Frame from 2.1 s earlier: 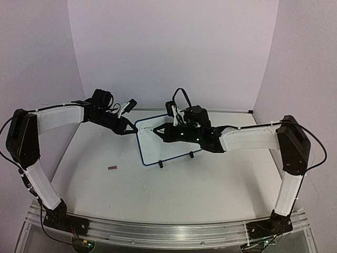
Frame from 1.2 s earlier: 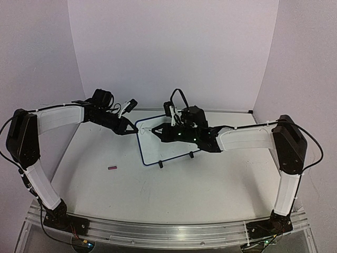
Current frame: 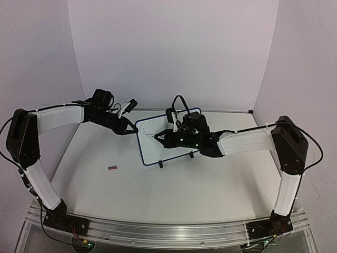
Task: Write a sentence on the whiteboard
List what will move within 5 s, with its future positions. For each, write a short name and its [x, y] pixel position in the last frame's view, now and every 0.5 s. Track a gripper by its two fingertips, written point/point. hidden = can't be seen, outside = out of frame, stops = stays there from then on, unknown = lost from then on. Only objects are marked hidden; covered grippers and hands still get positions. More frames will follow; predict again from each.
white marker pen: [153, 137] [157, 131] [158, 130] [157, 130] [156, 131] [156, 134] [157, 134] [157, 133] [157, 131] [157, 130] [157, 128]
right gripper: [155, 135]/[154, 138] [158, 131]/[158, 133] [159, 130]/[159, 132] [158, 129]/[158, 131] [157, 131]/[157, 133] [158, 133]/[158, 135] [158, 133]/[158, 135] [158, 132]/[158, 134] [158, 131]/[158, 133] [158, 129]/[158, 131] [158, 128]/[158, 130]

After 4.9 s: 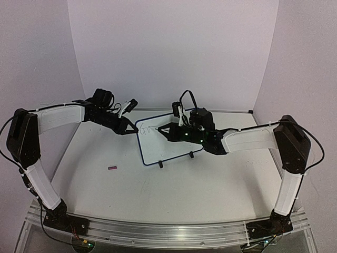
white marker pen: [156, 129] [160, 126] [161, 128] [160, 130] [160, 131] [161, 133] [162, 134] [161, 132] [161, 131] [161, 129] [163, 124]
right gripper: [158, 128]/[157, 130] [161, 126]/[161, 128] [162, 128]/[162, 130] [161, 129]/[161, 132] [161, 130]/[161, 132] [162, 133]/[162, 135] [163, 133]/[163, 135] [163, 132]/[162, 134] [162, 131]/[162, 133] [163, 128]/[162, 130] [164, 124]/[164, 126]

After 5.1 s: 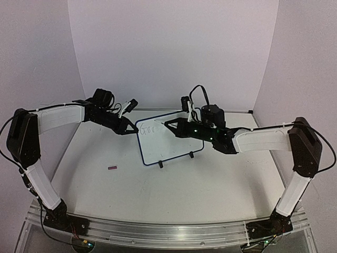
white marker pen: [163, 123] [165, 126] [165, 128] [164, 130] [165, 131] [167, 132] [166, 126] [165, 122] [166, 127] [168, 131] [173, 125]
right gripper: [164, 123]/[164, 125] [166, 125]/[166, 128] [166, 127]/[166, 129] [166, 129]/[165, 132] [167, 130]/[166, 132] [168, 131]/[168, 133] [167, 126]/[167, 128] [167, 122]/[166, 124] [167, 126]/[167, 128] [169, 130]/[169, 132] [174, 124]/[174, 127]

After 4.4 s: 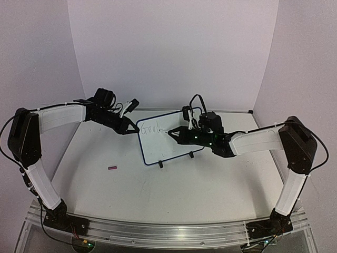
white marker pen: [167, 132] [172, 126] [177, 121] [178, 122] [178, 124] [178, 126] [178, 126] [179, 125] [178, 125] [178, 126] [180, 128]
right gripper: [168, 131]/[168, 133] [173, 125]/[173, 128] [178, 120]/[178, 122] [180, 122]/[179, 124] [180, 123]/[179, 126] [179, 125]/[179, 127] [179, 125]/[179, 128] [181, 124]/[180, 126] [180, 124]/[180, 127] [179, 125]/[179, 127] [182, 128]/[181, 130]

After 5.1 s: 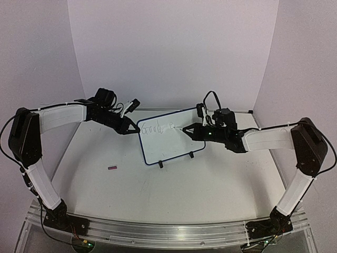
white marker pen: [181, 129] [181, 126] [182, 124] [181, 125] [182, 129] [182, 127] [183, 125] [184, 123] [185, 123] [187, 124] [189, 124]
right gripper: [183, 129]/[182, 131] [183, 125]/[183, 127] [183, 124]/[183, 126] [183, 124]/[182, 126] [183, 128]/[183, 130] [184, 126]/[184, 128] [184, 124]/[184, 126] [185, 122]/[185, 125] [187, 123]/[186, 125] [189, 123]/[188, 125] [191, 124]/[190, 126]

